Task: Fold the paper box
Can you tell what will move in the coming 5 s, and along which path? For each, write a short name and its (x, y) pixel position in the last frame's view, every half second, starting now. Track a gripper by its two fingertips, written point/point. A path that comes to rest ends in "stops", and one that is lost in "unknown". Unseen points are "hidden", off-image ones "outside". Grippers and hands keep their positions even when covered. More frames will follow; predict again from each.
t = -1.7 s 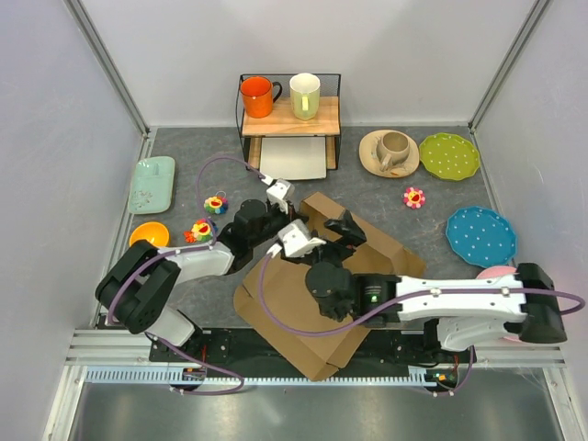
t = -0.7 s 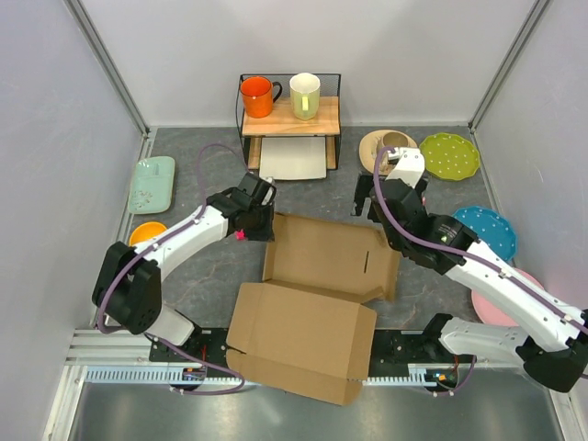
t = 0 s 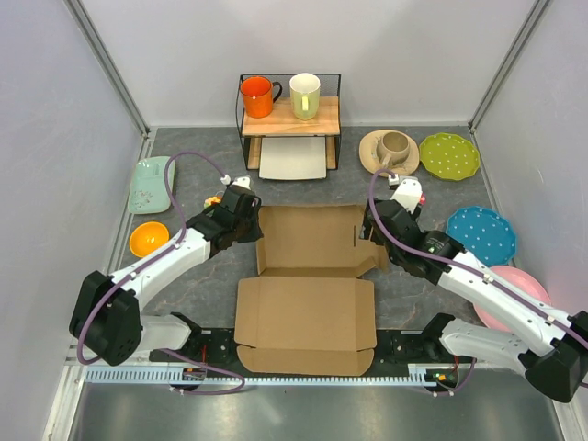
brown cardboard box: (309, 289) (307, 273) (306, 264) (305, 260) (304, 259) (301, 261) stops
robot's left gripper: (259, 231)/(259, 231) (257, 226)/(257, 226) (247, 214)/(247, 214) stops
robot's right gripper: (367, 221)/(393, 224) (363, 232)/(389, 235) (356, 239)/(366, 240) (361, 274)/(363, 275) (359, 274)/(361, 275) (362, 215)/(387, 218) (370, 218)/(392, 222) (369, 215)/(370, 216) (356, 219)/(356, 219) (351, 217)/(362, 219) (392, 197)/(404, 202)

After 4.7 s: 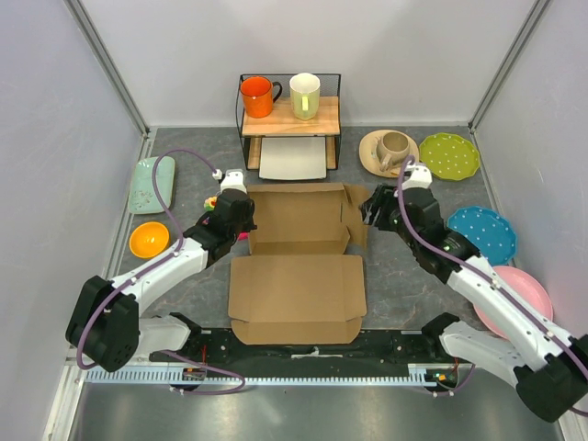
brown cardboard box: (299, 264) (299, 266) (299, 268) (300, 270) (302, 272) (303, 273) (304, 274) stops
robot's left gripper: (249, 213)/(249, 213) (249, 214)/(249, 214) (252, 216)/(252, 216) (254, 216)/(254, 216) (260, 216)/(260, 216) (259, 216)/(259, 216) (259, 217)/(259, 217) (260, 217)/(260, 217) (253, 220)/(266, 219) (266, 215)/(271, 215) (264, 211)/(270, 211)
robot's right gripper: (362, 205)/(381, 207) (371, 216)/(385, 222) (344, 211)/(360, 215) (334, 207)/(352, 207) (359, 208)/(359, 208) (355, 221)/(368, 221) (354, 227)/(361, 226) (357, 240)/(357, 240) stops

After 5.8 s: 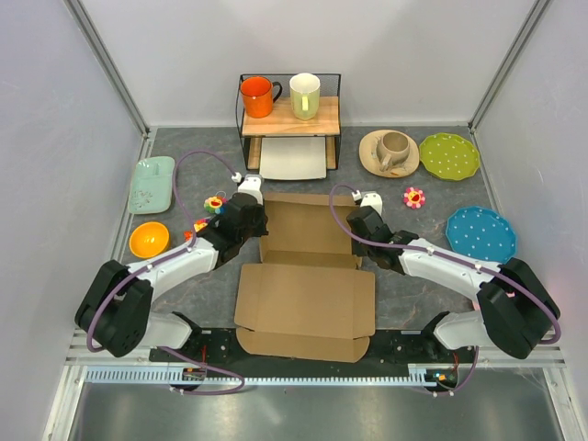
brown cardboard box: (307, 277) (308, 279) (309, 280) (309, 277) (309, 270) (313, 260) stops
robot's left gripper: (263, 217)/(265, 217) (256, 221)/(264, 221) (253, 232)/(267, 232) (259, 236)/(260, 236) (260, 228)/(260, 228) (267, 207)/(273, 207) (274, 213)/(274, 213) (274, 211)/(274, 211) (273, 213)/(273, 213) (271, 214)/(271, 214) (268, 223)/(282, 225)
robot's right gripper: (358, 242)/(358, 242) (358, 242)/(358, 242) (358, 242)/(358, 242) (355, 242)/(355, 242) (356, 237)/(356, 237) (361, 211)/(361, 211) (350, 221)/(367, 220) (348, 230)/(375, 229) (354, 210)/(381, 213) (352, 193)/(377, 200) (354, 195)/(372, 200)

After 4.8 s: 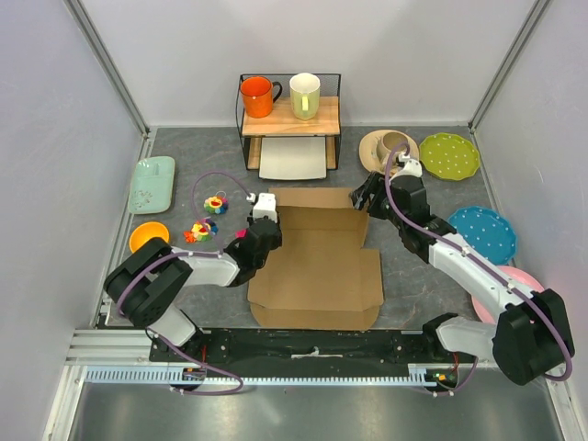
robot's left gripper: (270, 222)/(279, 223) (264, 212)/(280, 216) (249, 191)/(272, 191) (266, 201)/(279, 195) (269, 205)/(276, 202) (269, 211)/(276, 209) (268, 215)/(274, 212) (269, 210)/(276, 207) (267, 211)/(279, 204) (276, 201)/(279, 199) (271, 205)/(280, 199)
robot's right gripper: (353, 194)/(373, 200) (353, 195)/(371, 200) (353, 195)/(371, 200) (352, 195)/(371, 200) (354, 202)/(370, 206) (357, 210)/(370, 214) (358, 214)/(371, 219) (358, 204)/(376, 211) (361, 202)/(371, 206) (362, 205)/(371, 208) (361, 203)/(378, 210)

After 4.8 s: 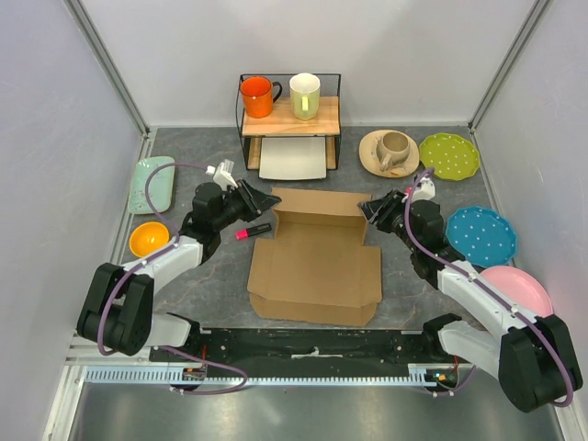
brown cardboard box: (316, 258) (317, 257) (312, 254) (312, 253) (312, 252) (312, 252) (310, 217) (308, 174) (305, 132) (327, 212) (334, 231)
pink and black marker: (253, 232) (253, 232) (243, 233) stops
robot's left gripper: (276, 202)/(278, 200) (262, 206)/(276, 199) (241, 214)/(260, 206) (236, 202)/(257, 194) (210, 225)/(231, 212) (205, 242)/(227, 228) (201, 247)/(223, 233) (197, 239)/(219, 224) (187, 206)/(209, 190) (206, 215)/(226, 200) (215, 223)/(234, 209)
robot's right gripper: (362, 206)/(371, 209) (361, 200)/(382, 208) (365, 188)/(391, 197) (331, 178)/(365, 168) (327, 224)/(345, 201) (313, 224)/(323, 203) (315, 199)/(318, 192) (322, 189)/(322, 189) (393, 144)/(393, 144) (371, 214)/(371, 214) (388, 202)/(413, 207)

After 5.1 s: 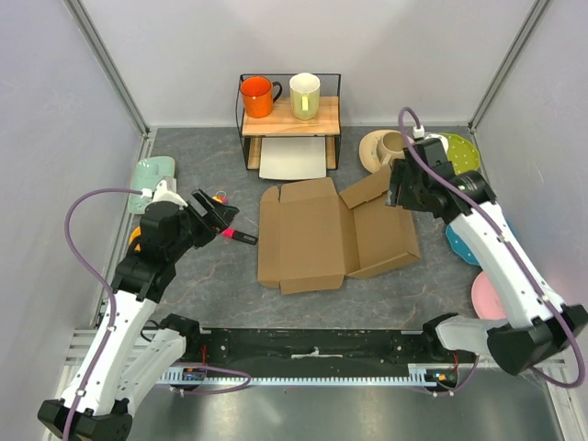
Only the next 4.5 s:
brown cardboard box: (334, 232) (334, 232) (330, 233) (320, 226) (317, 226) (301, 220) (290, 221) (283, 230) (292, 237) (314, 245)
robot's left gripper: (217, 223)/(236, 209) (220, 229)/(239, 215) (223, 230)/(242, 217) (225, 232)/(244, 218) (243, 237)/(265, 226) (254, 256)/(277, 244) (261, 280)/(286, 267) (270, 286)/(290, 277) (279, 285)/(287, 282) (271, 281)/(279, 280)
robot's right gripper: (392, 198)/(420, 202) (391, 201)/(410, 201) (406, 221)/(407, 221) (398, 223)/(398, 223) (390, 260)/(390, 260) (368, 265)/(368, 265) (356, 266)/(356, 266) (353, 266)/(353, 266) (344, 258)/(361, 264) (336, 228)/(365, 223)

